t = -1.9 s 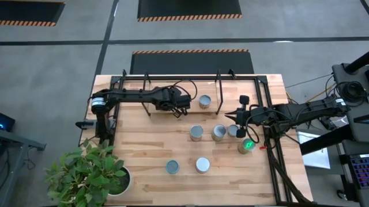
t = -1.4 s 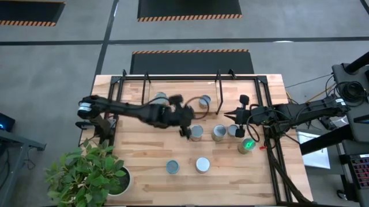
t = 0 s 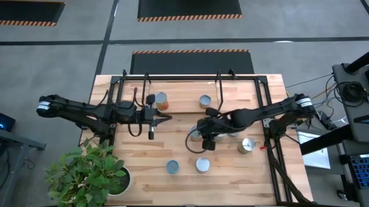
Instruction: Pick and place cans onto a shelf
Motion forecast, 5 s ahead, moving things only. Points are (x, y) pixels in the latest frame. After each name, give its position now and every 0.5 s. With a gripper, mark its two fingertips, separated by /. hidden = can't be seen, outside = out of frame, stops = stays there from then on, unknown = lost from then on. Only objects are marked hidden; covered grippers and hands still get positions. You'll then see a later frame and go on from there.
orange-label can: (196, 133) (196, 133) (196, 133) (193, 123) (184, 99) (180, 91) (179, 91) (178, 91) (176, 90) (172, 90) (167, 90)
robot's right gripper: (197, 134)/(197, 128) (195, 138)/(196, 124) (195, 139)/(196, 127) (188, 130)/(189, 120) (184, 100)/(186, 90) (180, 91)/(182, 82) (177, 93)/(178, 82) (185, 90)/(186, 80) (182, 87)/(182, 86) (179, 84)/(179, 84) (175, 86)/(175, 86)

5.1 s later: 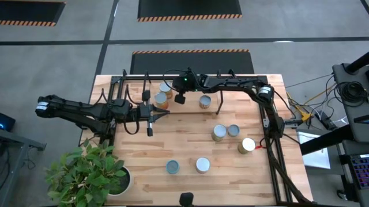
orange-label can: (166, 90) (164, 90) (162, 90) (162, 90) (162, 90) (160, 90) (159, 90) stops
robot's right gripper: (172, 85)/(172, 85) (169, 82)/(169, 82) (170, 82)/(170, 82) (168, 97)/(168, 97) (169, 89)/(169, 89) (167, 84)/(167, 84) (165, 83)/(165, 83) (164, 84)/(164, 84) (169, 85)/(169, 85) (185, 116)/(185, 116) (215, 130)/(215, 130)

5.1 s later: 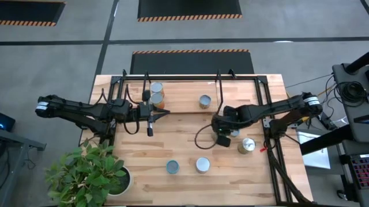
green-label can: (219, 133) (219, 133) (219, 133) (217, 133) (216, 134) (205, 130) (184, 115) (176, 106) (176, 103) stops
robot's right gripper: (217, 130)/(217, 130) (221, 130)/(221, 129) (219, 137)/(220, 125) (219, 139)/(220, 126) (217, 140)/(218, 129) (205, 137)/(208, 127) (178, 116)/(183, 107) (175, 108)/(180, 100) (174, 106)/(180, 97) (176, 102)/(182, 93) (189, 112)/(193, 100)

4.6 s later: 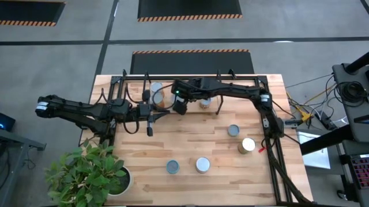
brown-label can: (202, 165) (202, 165) (202, 165) (202, 165) (202, 166) (199, 167) (197, 159) (187, 120) (183, 99) (179, 79) (179, 84)
robot's right gripper: (178, 102)/(184, 92) (193, 121)/(196, 108) (207, 153)/(206, 140) (213, 168)/(212, 156) (206, 175)/(203, 162) (201, 176)/(198, 164) (198, 166)/(196, 155) (188, 125)/(189, 114) (184, 84)/(188, 75) (178, 81)/(182, 73) (177, 85)/(181, 77)

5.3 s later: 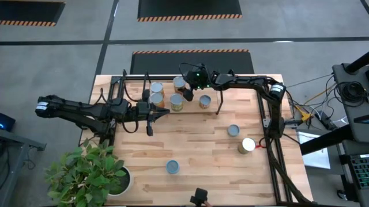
robot's right gripper: (178, 87)/(181, 79) (179, 89)/(182, 81) (181, 91)/(184, 82) (184, 90)/(188, 80) (191, 82)/(193, 79) (186, 82)/(186, 82) (181, 82)/(181, 82) (183, 80)/(183, 80) (192, 106)/(192, 106) (205, 144)/(205, 144) (235, 140)/(235, 140)

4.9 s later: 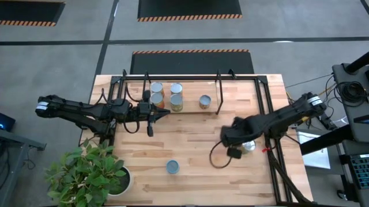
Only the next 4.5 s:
olive-label can: (246, 146) (246, 146) (246, 146) (246, 146) (246, 146) (246, 146) (246, 147) (246, 148) (236, 138) (202, 130)
robot's right gripper: (228, 143)/(228, 143) (246, 143)/(248, 142) (243, 150)/(253, 143) (241, 151)/(252, 143) (244, 149)/(254, 141) (240, 150)/(251, 143) (239, 151)/(250, 143) (240, 153)/(248, 146) (226, 146)/(234, 139) (206, 133)/(212, 124)

